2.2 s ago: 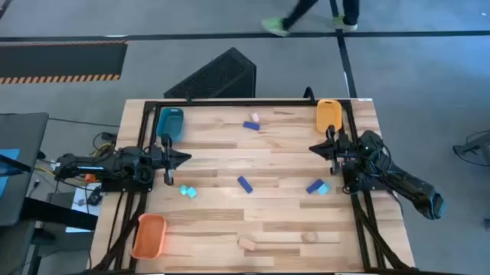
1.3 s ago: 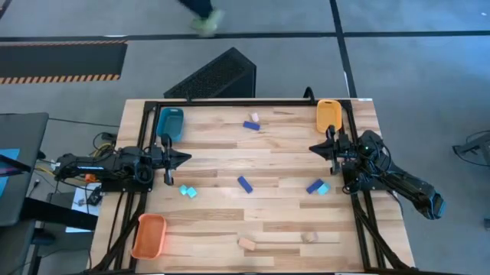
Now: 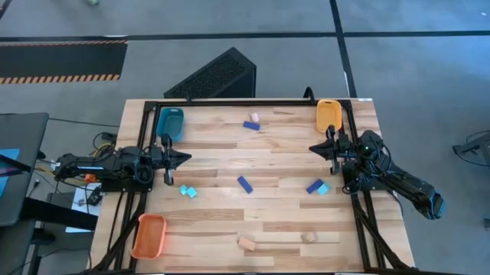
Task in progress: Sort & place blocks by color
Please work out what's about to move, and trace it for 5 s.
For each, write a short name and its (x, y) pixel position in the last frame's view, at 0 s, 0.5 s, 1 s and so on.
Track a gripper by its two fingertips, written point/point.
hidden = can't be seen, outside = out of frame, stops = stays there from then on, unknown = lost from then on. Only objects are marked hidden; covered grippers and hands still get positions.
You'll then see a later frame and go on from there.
dark blue block: (251, 126) (251, 126) (251, 126) (251, 126) (251, 126) (251, 126) (251, 126) (251, 126) (251, 126) (254, 133) (259, 143)
robot's left gripper: (192, 157)/(192, 157) (192, 157)/(192, 157) (186, 138)/(186, 138) (186, 139)/(186, 139) (183, 128)/(184, 128) (202, 121)/(205, 122) (204, 112)/(207, 114) (197, 109)/(201, 111) (190, 114)/(195, 115) (192, 116)/(197, 117) (196, 121)/(201, 123)
robot's right gripper: (309, 149)/(309, 148) (309, 149)/(309, 148) (311, 142)/(311, 142) (311, 132)/(311, 132) (304, 132)/(305, 132) (282, 118)/(287, 118) (253, 121)/(261, 118) (252, 132)/(258, 126) (251, 127)/(257, 120) (254, 137)/(258, 132) (267, 158)/(270, 153)

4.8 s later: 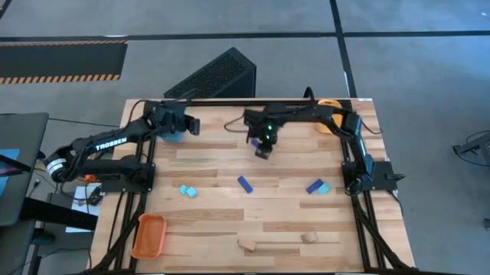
dark blue block: (259, 144) (260, 141) hidden hidden hidden hidden hidden (328, 120) stops
robot's left gripper: (195, 119)/(200, 120) (196, 121)/(201, 123) (196, 121)/(200, 123) (195, 123)/(200, 125) (203, 124)/(207, 127) (203, 123)/(207, 127) (208, 119)/(212, 122) (215, 127)/(219, 128) (216, 165)/(219, 167) (218, 187)/(222, 190) (225, 193)/(228, 198)
robot's right gripper: (265, 154)/(268, 149) (259, 147)/(265, 139) (260, 152)/(267, 145) (284, 131)/(286, 129) (328, 124)/(331, 123) (322, 121)/(332, 120) (305, 128)/(314, 125) (295, 170)/(300, 162) (300, 198)/(300, 188) (312, 197)/(310, 187) (311, 193)/(308, 184)

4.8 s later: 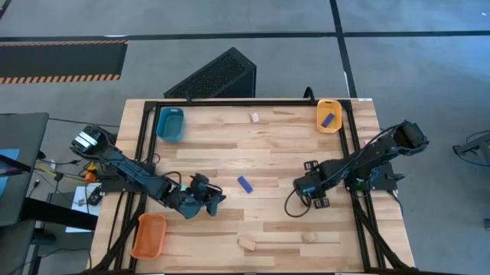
dark blue block: hidden hidden hidden (327, 183) (327, 182) hidden hidden hidden hidden hidden (315, 182)
light blue block: hidden (324, 189) (324, 189) (331, 197) stops
robot's left gripper: (223, 193)/(226, 197) (226, 188)/(229, 193) (233, 173)/(236, 178) (237, 161)/(239, 166) (237, 158)/(240, 163) (235, 144)/(238, 150) (232, 134)/(235, 139) (232, 120)/(234, 125) (229, 112)/(231, 116) stops
robot's right gripper: (312, 192)/(310, 182) (308, 191)/(307, 182) (315, 183)/(318, 174) (318, 190)/(319, 180) (316, 186)/(319, 179) (318, 185)/(329, 182) (311, 190)/(322, 190) (309, 181)/(321, 181) (312, 185)/(323, 185) (298, 187)/(308, 183) (306, 184)/(309, 173)

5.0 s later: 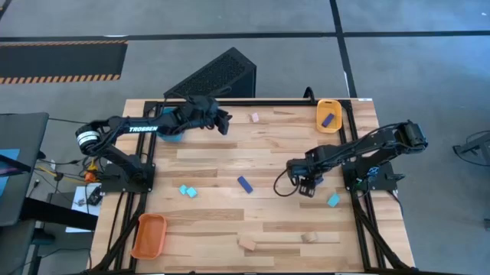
dark blue block: (315, 182) hidden hidden (300, 187) stops
robot's left gripper: (229, 114)/(232, 116) (225, 131)/(228, 133) (230, 128)/(233, 131) (231, 126)/(235, 128) (227, 124)/(230, 127) (237, 135)/(242, 141) (233, 125)/(240, 129) (234, 121)/(240, 125) (233, 113)/(237, 116) (239, 109)/(239, 113) (240, 111)/(242, 120)
robot's right gripper: (306, 184)/(309, 173) (314, 187)/(314, 176) (305, 186)/(306, 180) (293, 182)/(293, 182) (277, 166)/(277, 166) (270, 153)/(270, 153) (270, 143)/(271, 143) (270, 141)/(270, 141) (268, 139)/(268, 139) (269, 123)/(269, 123) (270, 135)/(270, 135)

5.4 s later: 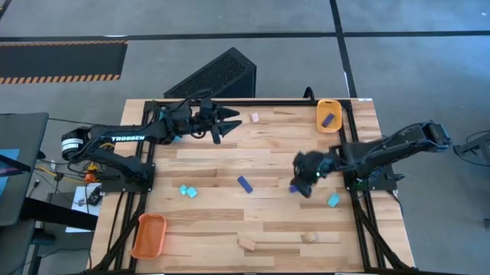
dark blue block: (299, 187) (299, 187) (299, 187) (294, 185) (289, 183) (266, 170) (243, 137) (251, 129) (259, 120) (277, 118) (303, 120)
robot's left gripper: (240, 114)/(242, 122) (243, 131)/(246, 139) (239, 142)/(244, 151) (238, 144)/(243, 152) (239, 147)/(244, 153) (241, 149)/(245, 156) (220, 114)/(224, 121) (226, 104)/(228, 111) (231, 103)/(234, 109) (225, 99)/(228, 105) (218, 91)/(222, 97)
robot's right gripper: (290, 185)/(291, 183) (311, 189)/(311, 178) (302, 190)/(301, 177) (301, 194)/(301, 186) (289, 188)/(291, 184) (266, 175)/(267, 171) (242, 141)/(245, 137) (236, 118)/(238, 113) (249, 111)/(252, 107) (292, 112)/(295, 110) (325, 115)/(330, 115)

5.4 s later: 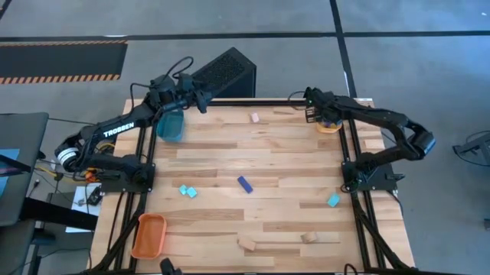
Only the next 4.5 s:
robot's left gripper: (213, 84)/(218, 90) (213, 90)/(218, 96) (220, 117)/(225, 122) (238, 140)/(242, 147) (228, 161)/(234, 168) (224, 143)/(229, 151) (210, 144)/(215, 151) (205, 155)/(211, 162) (198, 155)/(205, 164) (196, 144)/(202, 155)
robot's right gripper: (320, 114)/(331, 112) (301, 125)/(310, 123) (288, 173)/(291, 169) (298, 204)/(299, 200) (292, 204)/(293, 201) (291, 194)/(291, 194) (283, 174)/(283, 174) (246, 179)/(247, 178) (241, 190)/(248, 183) (240, 191)/(245, 186)

